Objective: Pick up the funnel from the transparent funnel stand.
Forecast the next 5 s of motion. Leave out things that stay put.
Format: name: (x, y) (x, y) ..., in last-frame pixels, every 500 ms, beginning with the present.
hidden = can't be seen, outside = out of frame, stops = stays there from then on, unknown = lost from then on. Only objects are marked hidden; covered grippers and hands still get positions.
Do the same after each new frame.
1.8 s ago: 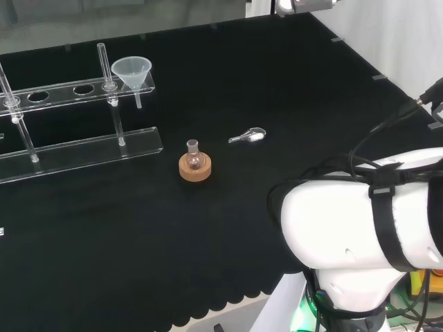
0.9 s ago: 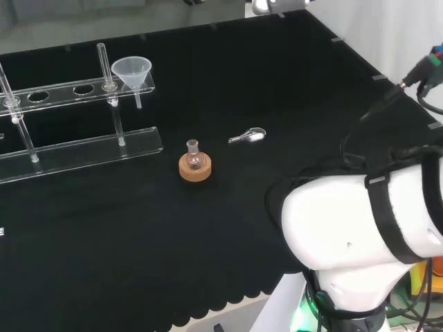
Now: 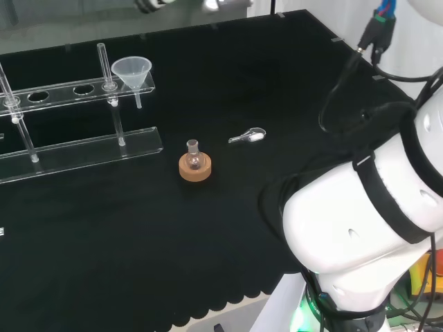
robot's hand: outside outside (92, 2) (132, 11) (137, 23) (127, 31) (124, 40) (121, 47) (116, 50) (110, 51) (108, 57)

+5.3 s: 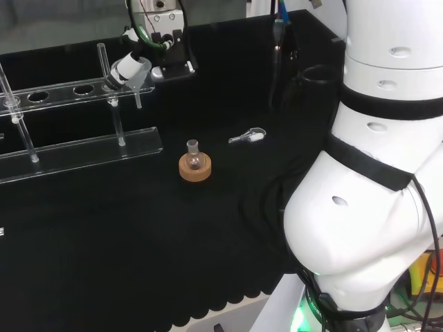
robot's hand: (110, 60) (117, 62) (119, 62) (115, 70) (124, 77) (120, 73) (124, 73) (132, 75) (126, 78) (142, 79) (133, 77)

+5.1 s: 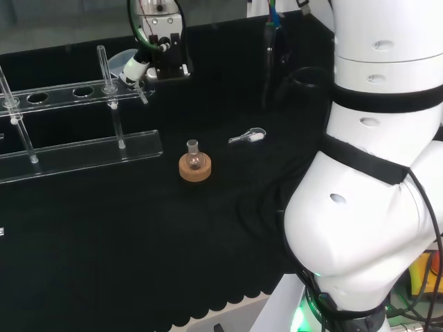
translucent plastic funnel: (129, 70) (134, 77) (134, 77) (135, 76) (136, 70) (138, 52) (143, 34) (146, 18) (152, 12) (159, 9) (165, 5)
robot's hand: (131, 77) (125, 74) (129, 79) (132, 80) (134, 74) (138, 58) (143, 41) (146, 26) (149, 13) (164, 6) (166, 7)

